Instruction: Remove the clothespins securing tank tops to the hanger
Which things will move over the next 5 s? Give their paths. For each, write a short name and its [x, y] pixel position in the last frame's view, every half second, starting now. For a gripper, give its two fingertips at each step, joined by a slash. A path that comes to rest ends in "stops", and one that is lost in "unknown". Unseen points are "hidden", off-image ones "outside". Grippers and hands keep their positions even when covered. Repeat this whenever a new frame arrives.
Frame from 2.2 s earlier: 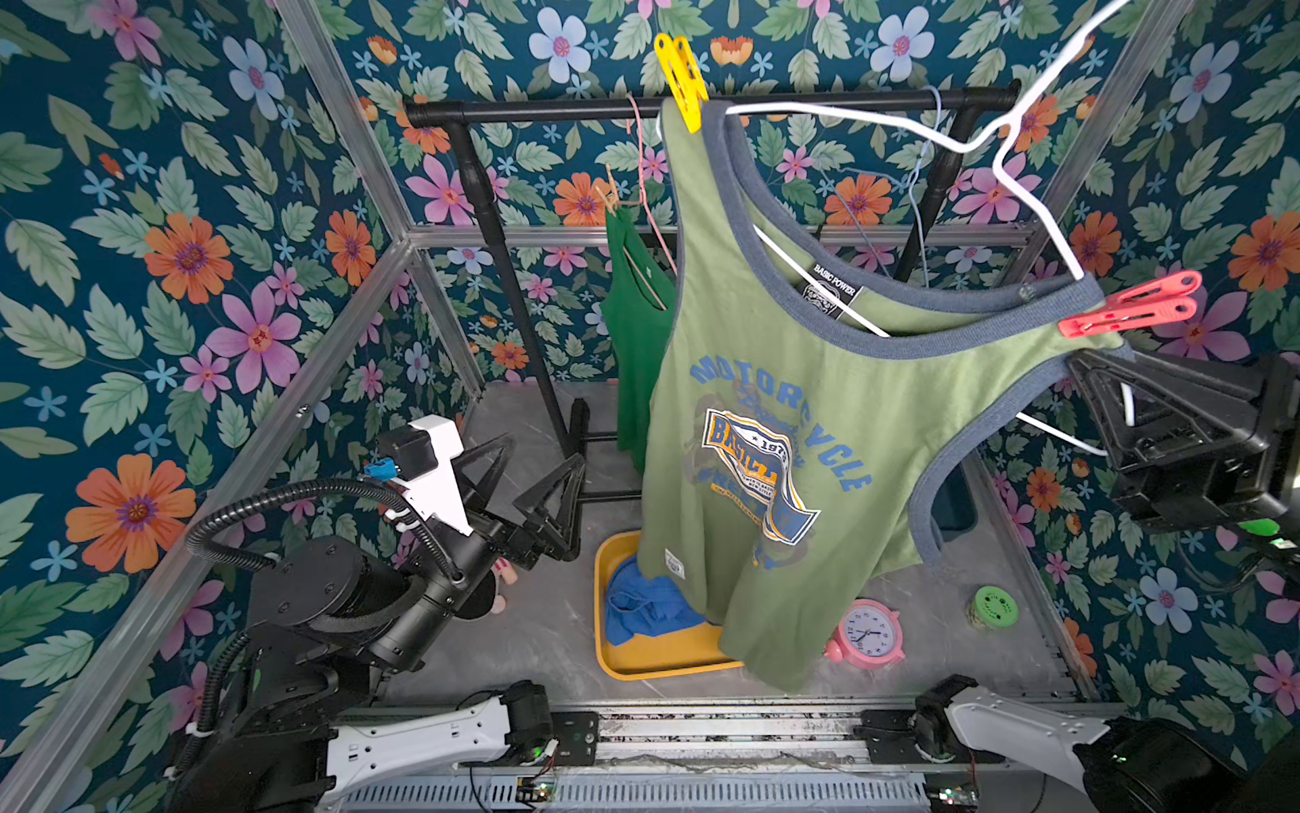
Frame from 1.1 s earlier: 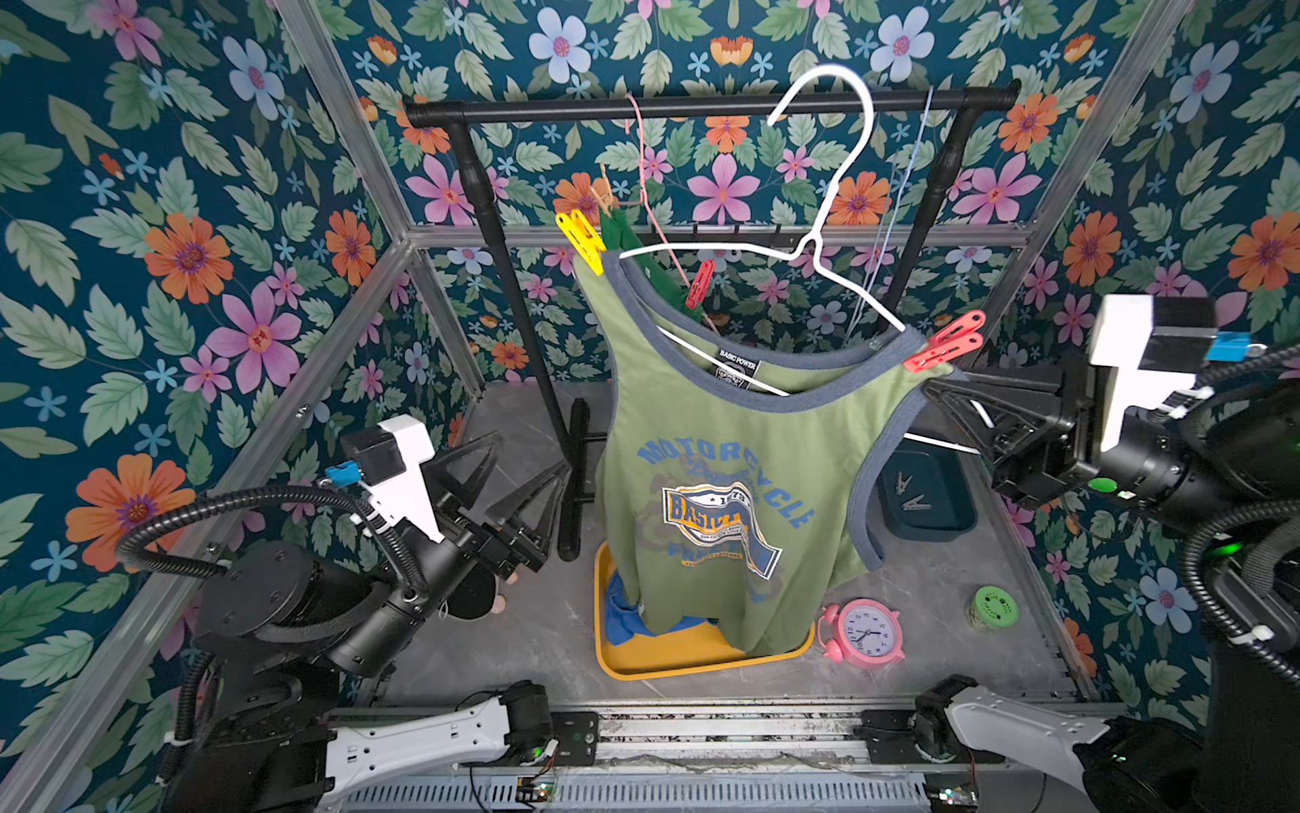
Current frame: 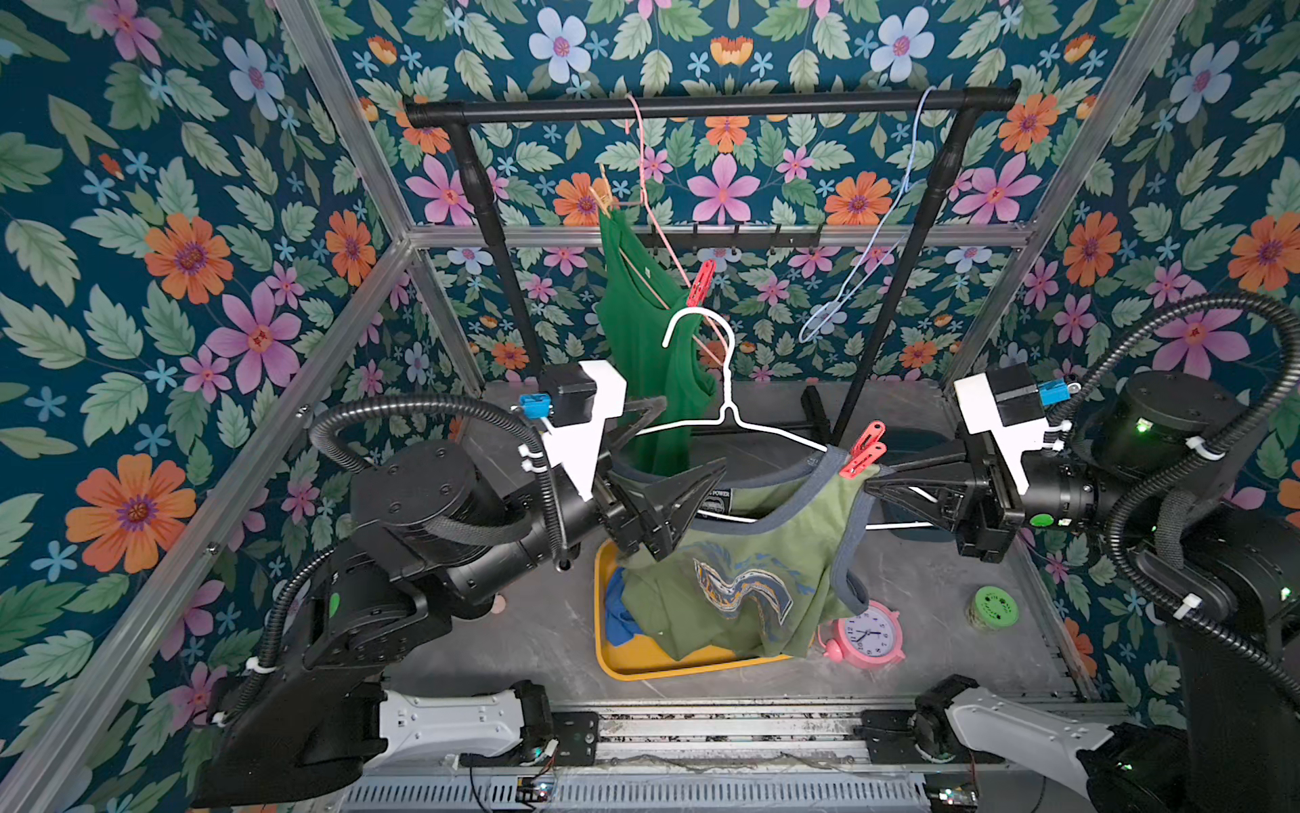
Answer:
white wire hanger: [731, 459] [715, 472] [710, 473] [707, 475] [714, 486] [687, 484] [705, 484] [712, 484] [720, 482] stops
red clothespin: [863, 449] [849, 453] [844, 452] [841, 451] [834, 441] [792, 423] [814, 426] [824, 429] [835, 427] stops
yellow clothespin: hidden [538, 463] [529, 473] [523, 479] [562, 552] [534, 577] [553, 570] [560, 569] stops
light blue wire hanger: [863, 232] [865, 232] [874, 233] [886, 234] [891, 234] stops
robot's left gripper: [665, 401]/[720, 461] [717, 401]/[744, 437] [709, 420]/[724, 441] [725, 428]/[725, 429] [727, 439]/[729, 441] [683, 443]/[685, 445] [708, 443]/[710, 446] [716, 444]/[718, 446] [730, 442]/[732, 445] stops
robot's right gripper: [863, 477]/[863, 474] [856, 483]/[855, 481] [850, 480]/[850, 477] [845, 478]/[844, 476] [849, 484]/[846, 456] [854, 421]/[847, 395] [856, 390]/[836, 365] [864, 427]/[842, 397] [855, 429]/[830, 400] [847, 432]/[829, 411] [844, 429]/[833, 418]

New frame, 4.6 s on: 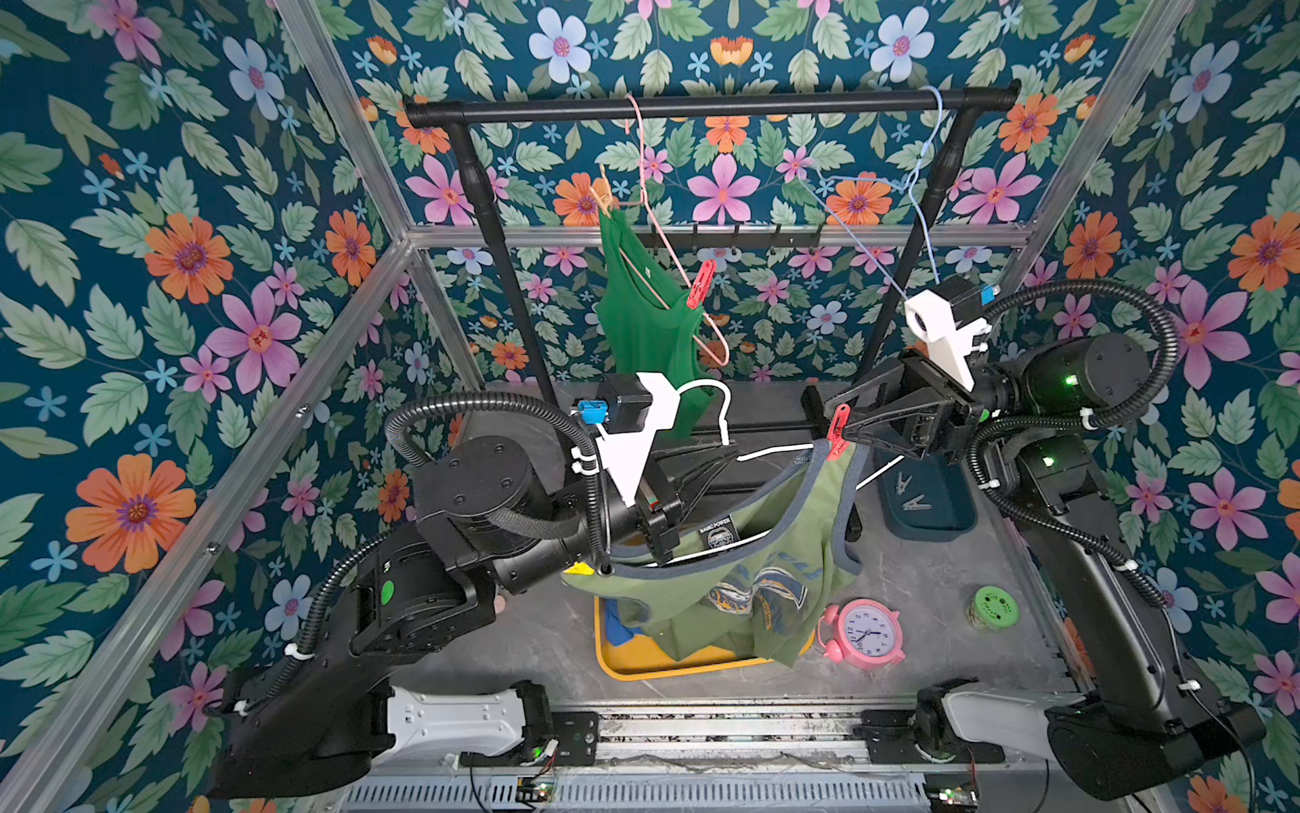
white wire hanger: [725, 484] [724, 484] [725, 486] [722, 486] [725, 493] [731, 506] [730, 520] [734, 529] [732, 530] [738, 526] [744, 522]
red clothespin: [839, 429] [837, 434] [842, 427] [857, 377] [873, 400] [893, 461] [923, 482] [928, 486] [917, 493] stops
robot's left gripper: [733, 444]/[735, 446] [729, 446]/[731, 448] [728, 447]/[730, 449] [729, 449]/[730, 451] [723, 455]/[725, 457] [746, 467]/[747, 469] [736, 478]/[737, 480] [740, 493]/[741, 496] [739, 494]/[740, 496] [745, 491]/[746, 494] [751, 484]/[752, 487]
robot's right gripper: [846, 431]/[829, 411] [843, 429]/[834, 418] [844, 421]/[840, 416] [865, 342]/[863, 339] [881, 372]/[882, 371] [898, 436]/[901, 437] [931, 471]/[933, 472] [933, 472]/[935, 474] [918, 482]/[930, 490] [918, 470]/[938, 483] [929, 435]/[944, 441]

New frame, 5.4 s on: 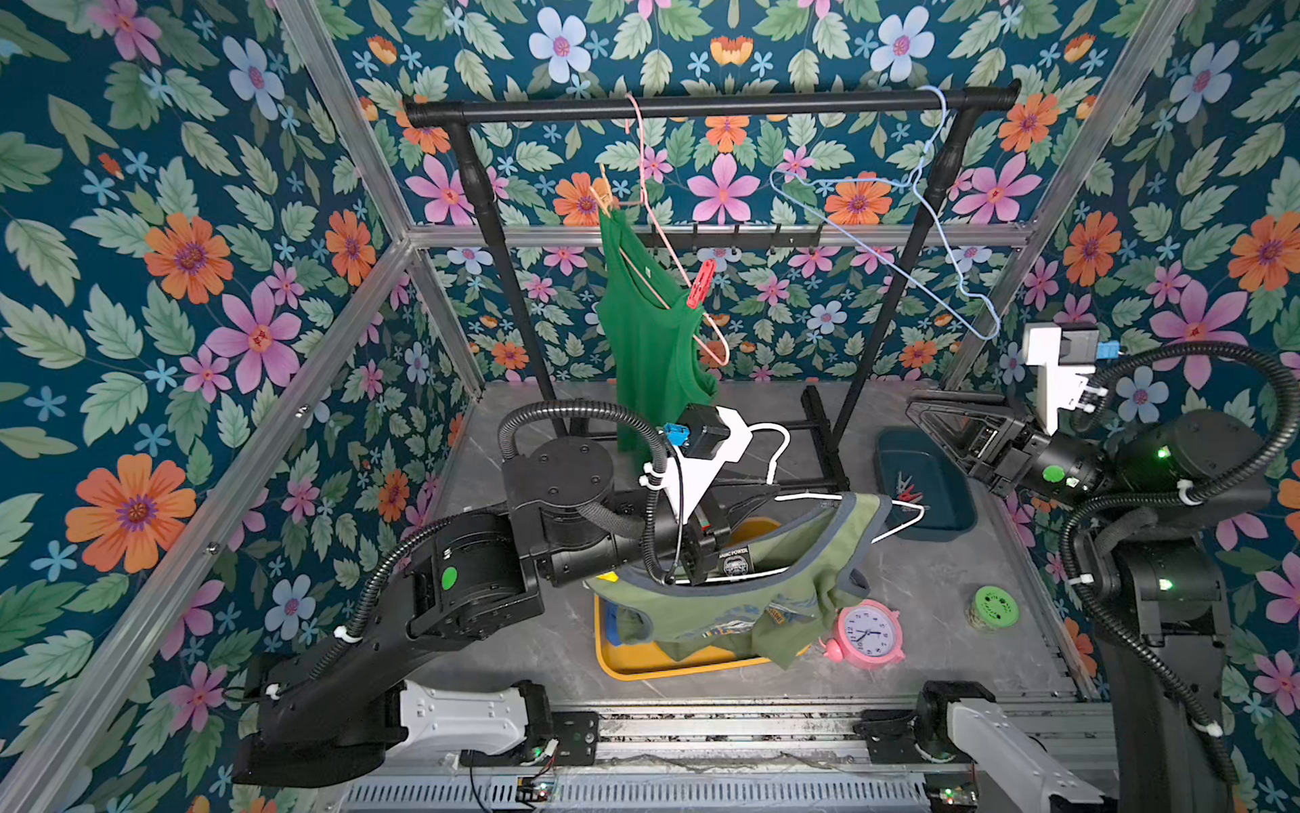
olive green tank top: [745, 587] [745, 591] [747, 593] [751, 593] [745, 593] [746, 585] [757, 557] [768, 565] stops
white wire hanger: [760, 522] [764, 526] [774, 528] [777, 528] [770, 522] [769, 512] [794, 453] [813, 472] [817, 478] stops
yellow clothespin: [597, 573] [599, 573] [605, 571] [611, 572] [605, 576] [603, 549] [631, 469] [642, 495] [644, 511] [646, 521] [647, 527]
robot's left gripper: [774, 484]/[776, 486] [781, 490]/[782, 492] [789, 490]/[790, 493] [796, 492]/[797, 494] [793, 488]/[794, 491] [696, 459]/[718, 504] [613, 467]/[644, 525] [587, 479]/[613, 532] [615, 475]/[648, 534] [617, 483]/[637, 532] [639, 498]/[649, 524]
robot's right gripper: [912, 405]/[913, 397] [813, 481]/[806, 462] [803, 480]/[798, 462] [785, 480]/[780, 467] [774, 472]/[773, 470] [773, 456]/[772, 454] [810, 391]/[810, 389] [842, 411]/[841, 409] [846, 418]/[845, 416] stops

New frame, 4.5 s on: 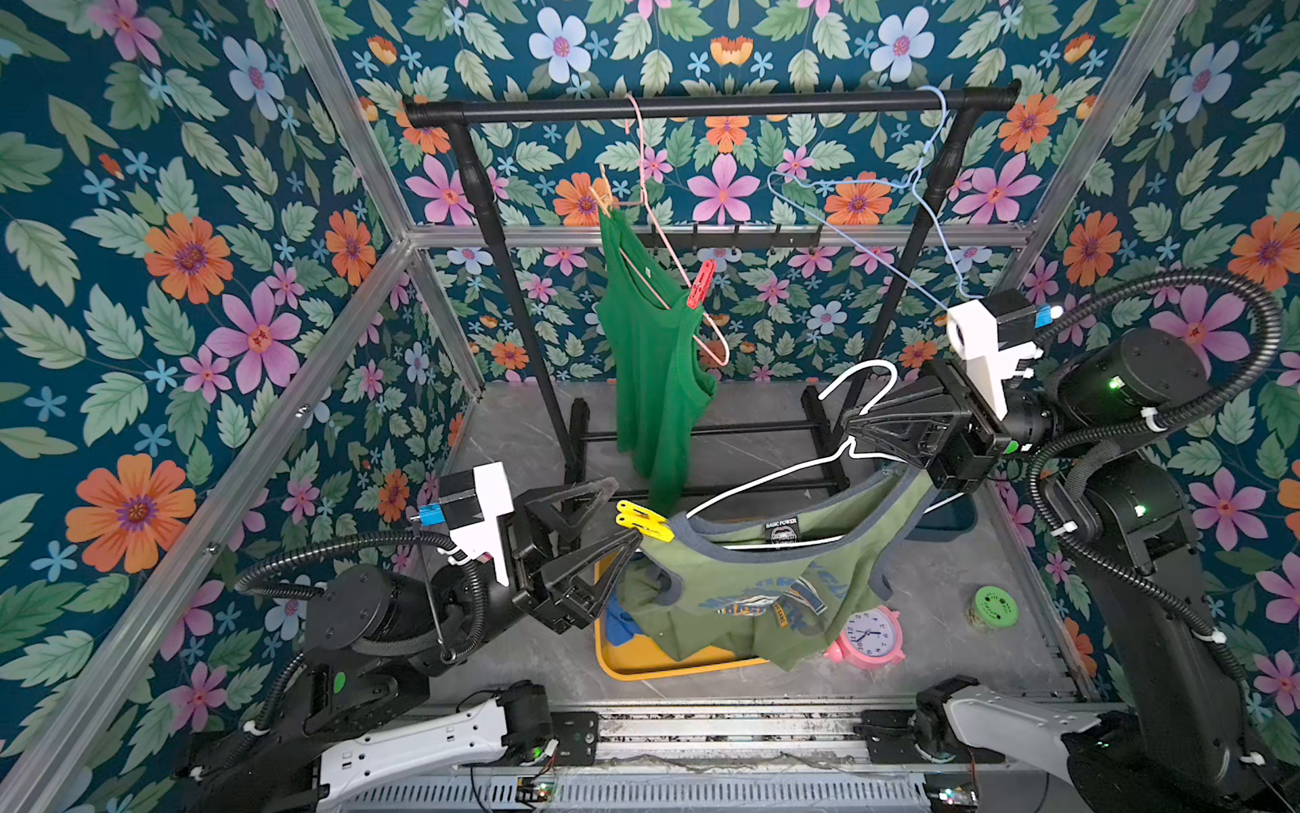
olive green tank top: [770, 571] [770, 573] [770, 573] [761, 566] [746, 567] [729, 583] [711, 600] stops
white wire hanger: [821, 484] [822, 485] [823, 486] [806, 471] [775, 473] [733, 506] [691, 539] [694, 571] stops
yellow clothespin: [646, 520] [647, 526] [649, 528] [627, 517] [614, 507] [631, 506] [648, 504] [675, 502] [682, 506] [743, 510] [779, 515]
robot's left gripper: [614, 483]/[634, 532] [640, 496]/[651, 524] [639, 509]/[641, 515] [611, 499]/[612, 503] [588, 484]/[589, 488] [601, 477]/[602, 482] [626, 480]/[628, 484] [675, 475]/[677, 480] [663, 480]/[665, 485] [735, 480]/[737, 484] [769, 483]/[771, 488]
robot's right gripper: [849, 423]/[848, 421] [852, 423]/[852, 421] [852, 423]/[851, 421] [834, 411]/[833, 410] [776, 402]/[775, 401] [722, 466]/[722, 466] [674, 493]/[674, 493] [672, 524]/[676, 521] [727, 477]/[731, 469] [795, 483]/[782, 461] [814, 525]/[791, 496]

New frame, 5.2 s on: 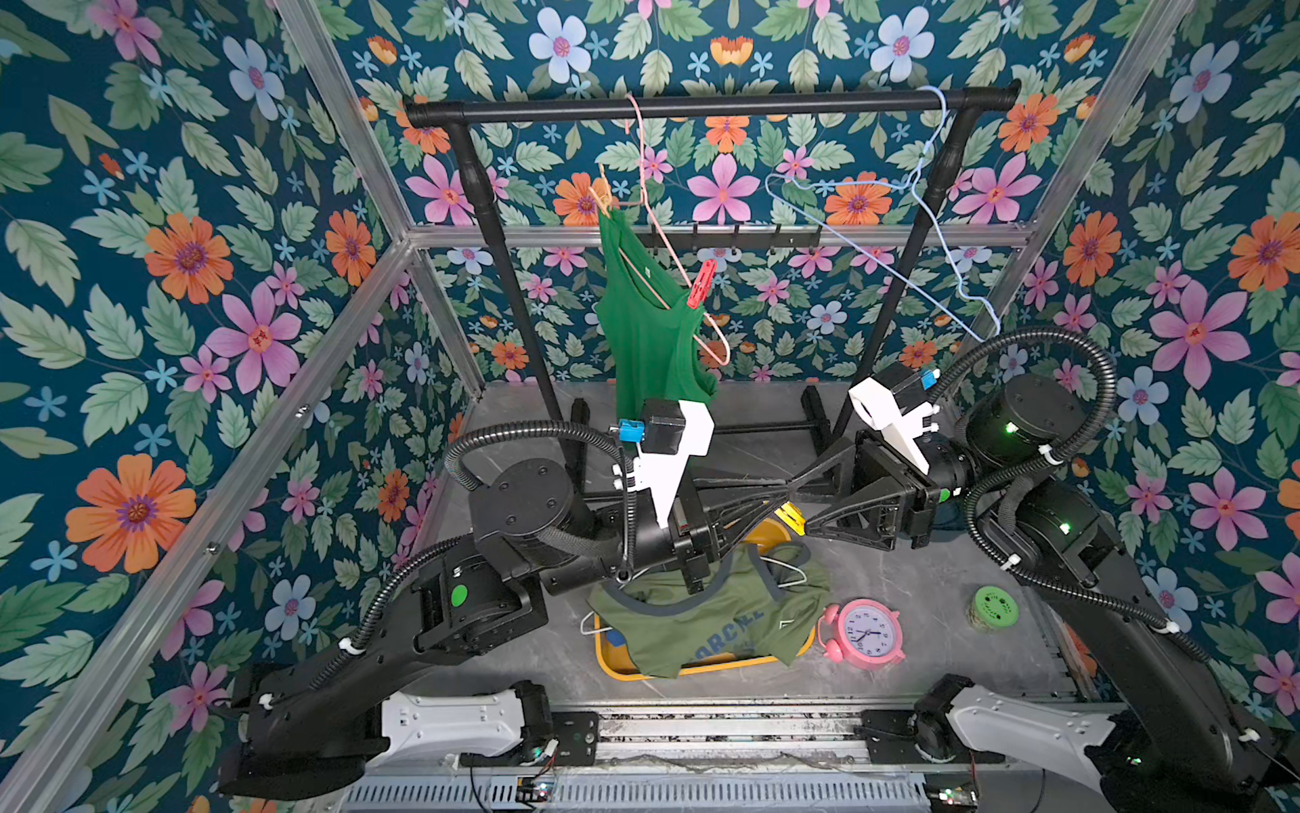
yellow clothespin: [786, 516] [792, 511] [792, 506] [788, 498] [789, 476] [835, 456] [895, 464] [900, 482] hidden hidden hidden
robot's left gripper: [780, 484]/[782, 488] [788, 481]/[790, 486] [791, 485]/[793, 489] [786, 477]/[801, 510] [717, 451]/[741, 523] [762, 452]/[798, 515] [773, 480]/[808, 543] [745, 490]/[783, 545] [744, 487]/[785, 540] [744, 484]/[785, 537] [706, 466]/[751, 513]
robot's right gripper: [809, 523]/[786, 494] [799, 529]/[781, 507] [793, 522]/[785, 512] [794, 519]/[786, 510] [782, 505]/[777, 496] [828, 458]/[831, 457] [901, 461]/[905, 465] [898, 472]/[902, 477] [896, 486]/[902, 492] [901, 477]/[913, 487] [767, 488]/[777, 488]

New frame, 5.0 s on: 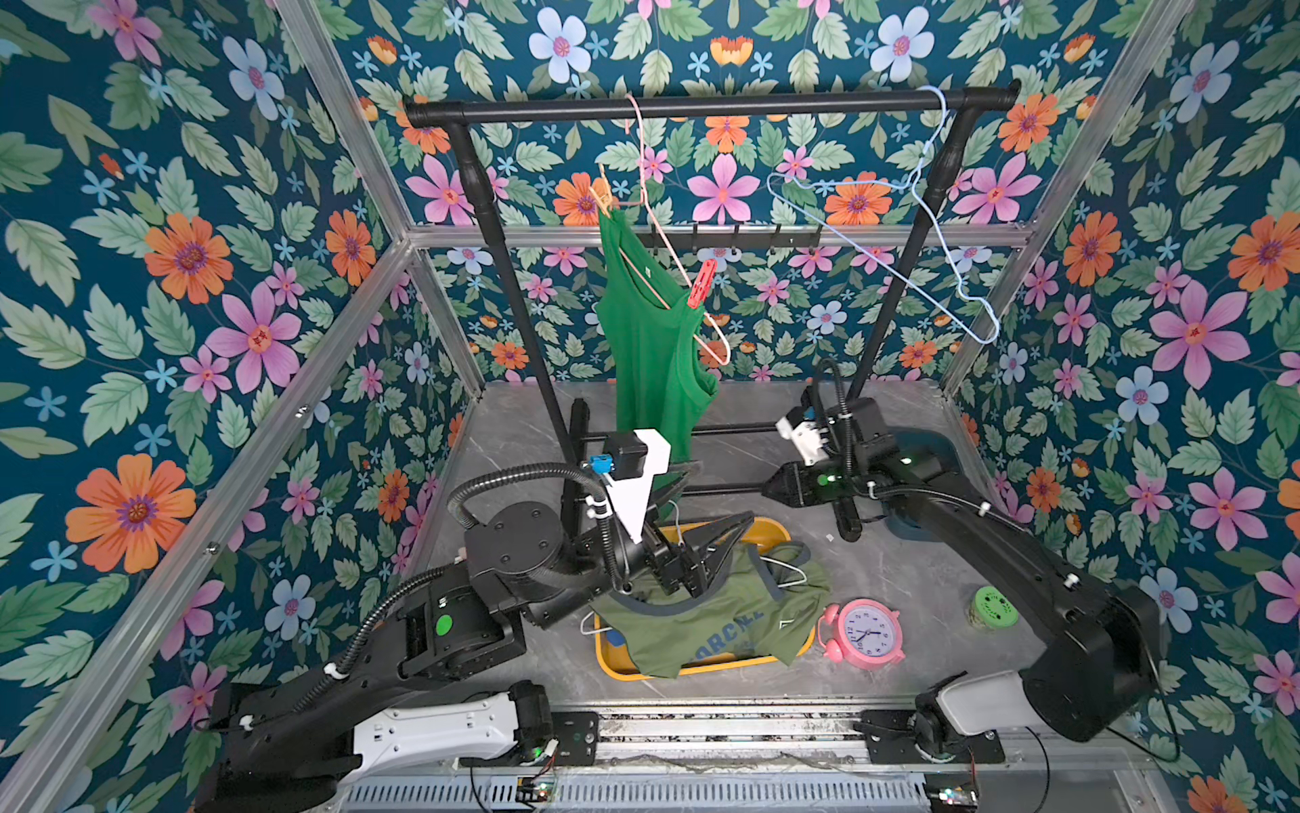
olive green tank top: [711, 610] [711, 610] [711, 610] [711, 609] [711, 608] [721, 601] [726, 596] [731, 596] [732, 598] [730, 603] [739, 610]
white wire hanger: [697, 575] [694, 572] [693, 568] [697, 560] [701, 553] [716, 536] [737, 523] [754, 524] [769, 533] [767, 530] [745, 518]
robot's left gripper: [706, 466]/[751, 513] [680, 460]/[727, 501] [684, 462]/[732, 502] [685, 463]/[732, 502] [686, 461]/[733, 501] [631, 448]/[682, 462] [597, 475]/[653, 467] [597, 506]/[653, 490] [602, 514]/[655, 496] [588, 525]/[631, 502] [565, 502]/[607, 486]
robot's right gripper: [767, 488]/[777, 488] [695, 542]/[703, 539] [687, 551]/[695, 546] [693, 558]/[693, 558] [702, 539]/[703, 538] [722, 512]/[723, 512] [742, 502]/[743, 502] [768, 503]/[769, 503] [783, 516]/[783, 515] [788, 518]/[789, 518] [746, 492]/[747, 492]

